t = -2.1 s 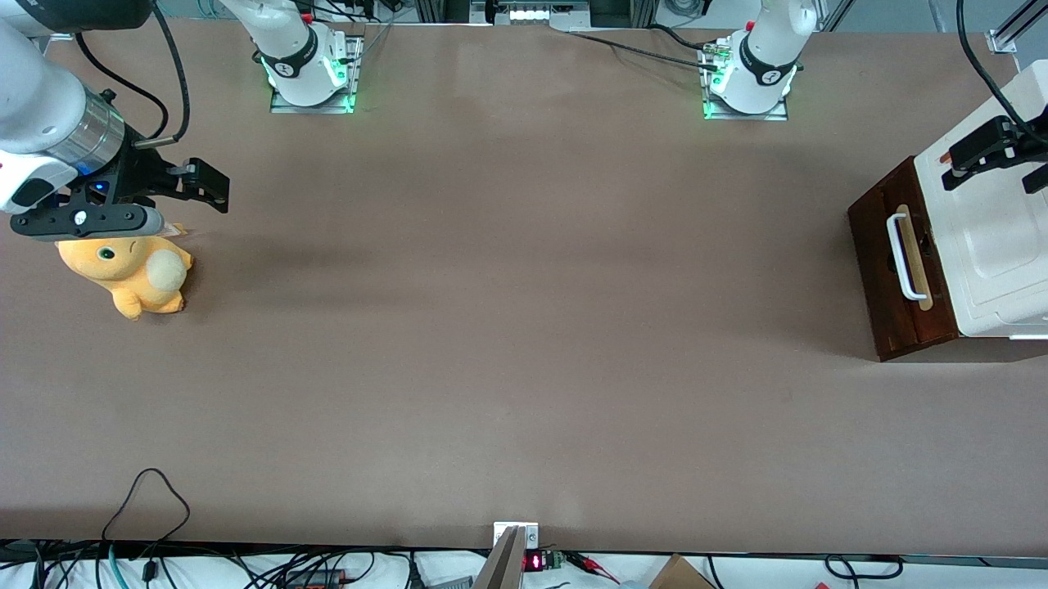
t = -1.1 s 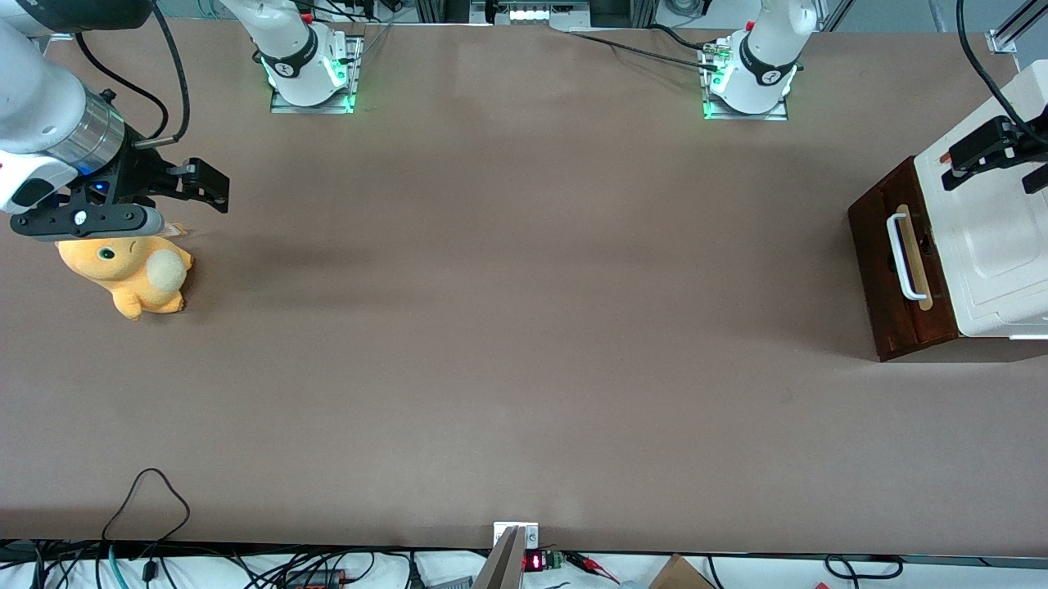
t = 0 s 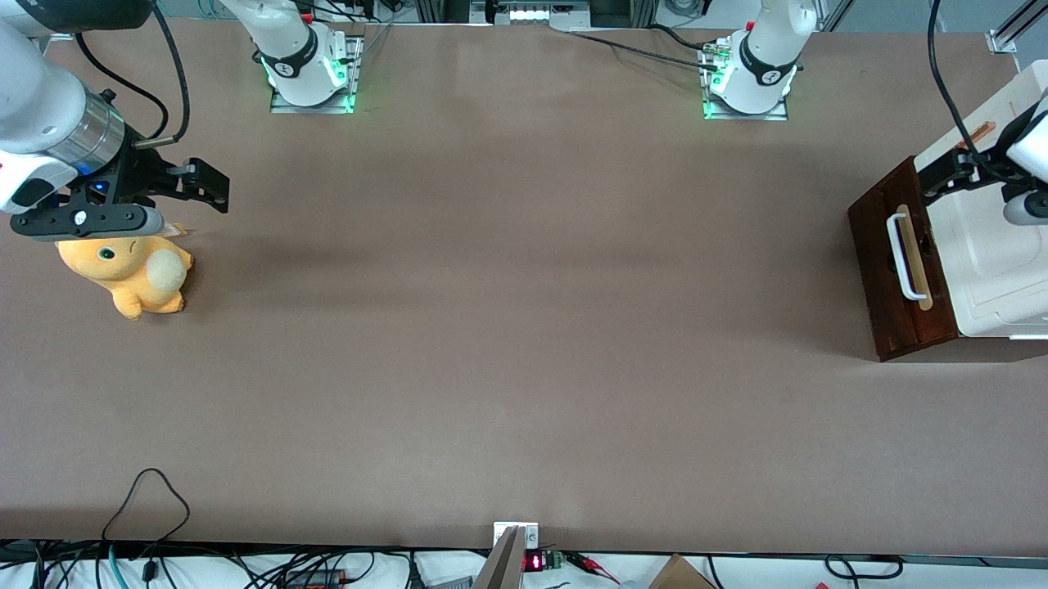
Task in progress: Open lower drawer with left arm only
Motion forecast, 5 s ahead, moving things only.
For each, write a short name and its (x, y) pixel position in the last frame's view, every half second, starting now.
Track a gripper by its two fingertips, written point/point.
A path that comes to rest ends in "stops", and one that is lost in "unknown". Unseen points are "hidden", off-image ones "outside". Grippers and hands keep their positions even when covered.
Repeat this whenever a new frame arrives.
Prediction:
gripper: (925, 200)/(1002, 196) (914, 219)/(994, 209) (890, 235)/(967, 222) (872, 246)/(941, 229) (860, 257)/(911, 238) (863, 267)/(903, 247) (874, 262)/(909, 245) (889, 264)/(922, 250) (902, 263)/(930, 252) (911, 261)/(927, 255) (914, 261)/(921, 258)

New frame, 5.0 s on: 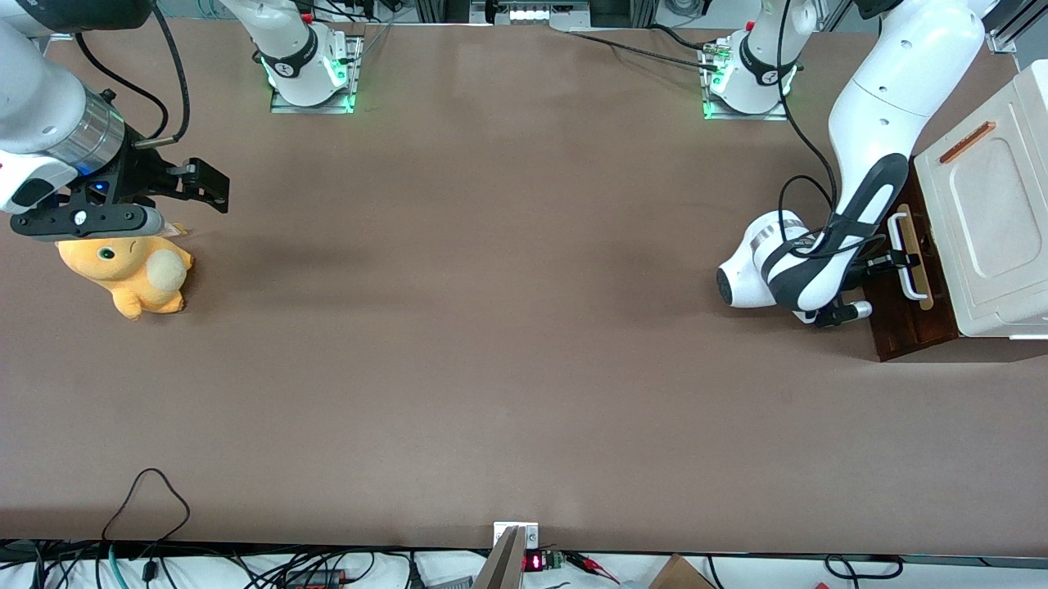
wooden lower drawer with white handle: (971, 257) (971, 257) (969, 257) (957, 257) (940, 257) (923, 258) (902, 259) (885, 259) stops
gripper: (914, 261)/(921, 258) (917, 260)/(921, 258) (915, 260)/(918, 259) (904, 261)/(908, 260) (886, 263)/(890, 261) (871, 264)/(874, 263) (842, 267)/(845, 265) (827, 266)/(831, 264) (819, 266)/(839, 257) (782, 267)/(813, 253) (752, 270)/(794, 251)

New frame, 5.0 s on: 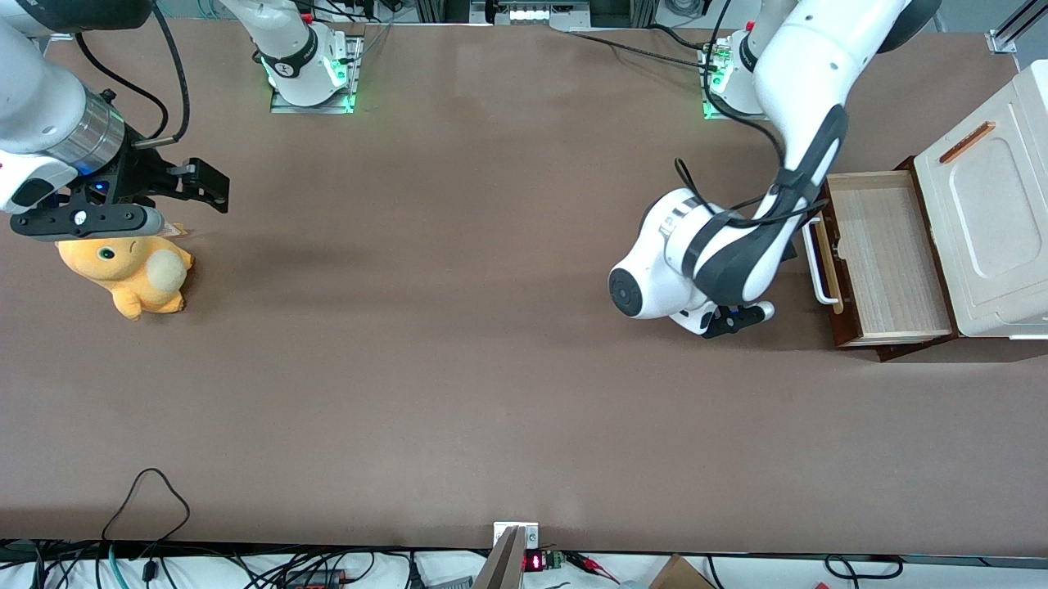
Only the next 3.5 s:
gripper: (752, 270)/(794, 251) (750, 270)/(801, 249) (770, 268)/(830, 250) (837, 248)/(903, 237) (899, 217)/(972, 211) (906, 194)/(979, 188) (917, 188)/(988, 183) (912, 187)/(983, 184)

